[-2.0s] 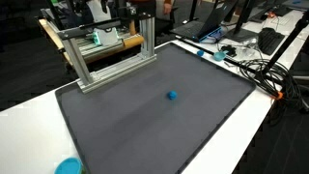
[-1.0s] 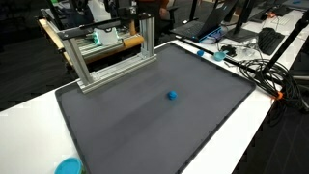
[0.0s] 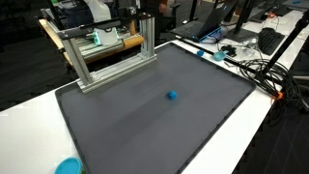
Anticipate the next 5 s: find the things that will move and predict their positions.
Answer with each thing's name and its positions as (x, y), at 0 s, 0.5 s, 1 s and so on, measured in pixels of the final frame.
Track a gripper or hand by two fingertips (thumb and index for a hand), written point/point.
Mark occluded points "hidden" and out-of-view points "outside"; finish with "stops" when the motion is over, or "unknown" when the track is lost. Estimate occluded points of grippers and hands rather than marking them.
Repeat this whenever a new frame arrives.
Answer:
gripper: outside outside outside outside (121, 10)/(139, 8) (122, 11)/(139, 9) (122, 13)/(138, 11) (125, 17)/(138, 15) (122, 17)/(136, 14) (126, 17)/(135, 14) (122, 14)/(137, 12)

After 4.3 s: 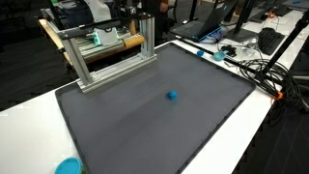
gripper: (126, 17)/(136, 15) (124, 16)/(135, 14) (122, 10)/(137, 9) (122, 7)/(141, 6) (122, 8)/(139, 7) (122, 12)/(138, 11) (125, 12)/(139, 11) (123, 13)/(137, 11) (123, 14)/(137, 12) (126, 15)/(136, 13) (125, 16)/(136, 14)

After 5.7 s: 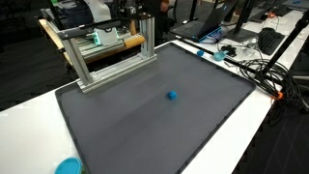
wooden roller: (133, 38) (133, 38) (132, 37) (144, 37) (156, 38) (166, 43) (174, 52) (180, 62) (178, 73) (176, 77) (171, 83)
human hand: (161, 8)/(162, 12) (161, 8)/(162, 12) (160, 9)/(162, 12) outside outside outside outside outside (166, 13)/(168, 17) (166, 12)/(168, 16) outside
gripper: (127, 19)/(135, 17) (124, 17)/(136, 15) (126, 16)/(134, 15) (133, 11)/(141, 9) (153, 5)/(163, 5) (160, 18)/(171, 18) (161, 21)/(171, 21) (177, 37)/(188, 35) (174, 53)/(184, 51) (174, 55)/(184, 53) (168, 63)/(177, 60)

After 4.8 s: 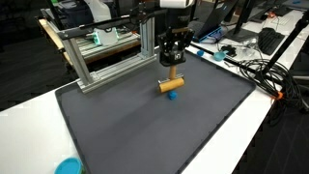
wooden roller: (171, 82) (171, 84) (170, 84) (169, 85) (172, 81) (173, 83) (174, 87) (175, 89) (175, 90) (175, 91) (177, 93)
gripper: (169, 61)/(178, 59) (169, 63)/(177, 60) (168, 68)/(177, 65) (168, 68)/(176, 65) (168, 56)/(177, 53) (172, 62)/(180, 60) (171, 68)/(179, 65) (173, 70)/(182, 67) (174, 72)/(182, 69) (173, 73)/(182, 70) (176, 74)/(185, 71)

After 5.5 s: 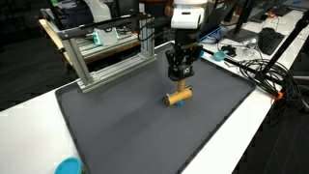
wooden roller: (179, 94) (180, 95) (180, 97) (182, 98) (185, 104) (188, 104) (181, 99) (173, 93) (168, 89) (172, 77) (175, 63)
gripper: (177, 76)/(187, 73) (177, 76)/(186, 73) (178, 78)/(188, 75) (179, 80)/(189, 77) (181, 87)/(193, 85) (184, 84)/(195, 81) (178, 74)/(188, 71) (174, 75)/(182, 72) (168, 73)/(177, 70) (171, 66)/(177, 62) (181, 38)/(184, 33)

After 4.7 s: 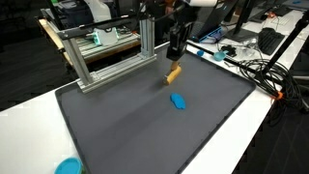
wooden roller: (173, 73) (175, 58) (175, 58) (181, 63) (185, 70) (185, 80) (176, 91) (177, 91) (177, 93) (176, 96) (176, 97)
human hand: (166, 12)/(168, 15) (167, 13)/(169, 17) (174, 14)/(176, 19) (170, 11)/(172, 16) (168, 10)/(170, 14) outside outside (166, 13)/(168, 17) stops
gripper: (174, 56)/(180, 51) (181, 35)/(182, 30) (182, 35)/(182, 30) (194, 36)/(191, 32) (194, 47)/(186, 42) (193, 57)/(185, 51) (182, 77)/(176, 70) (183, 77)/(177, 71) (187, 79)/(181, 72) (184, 81)/(177, 75) (185, 81)/(178, 74)

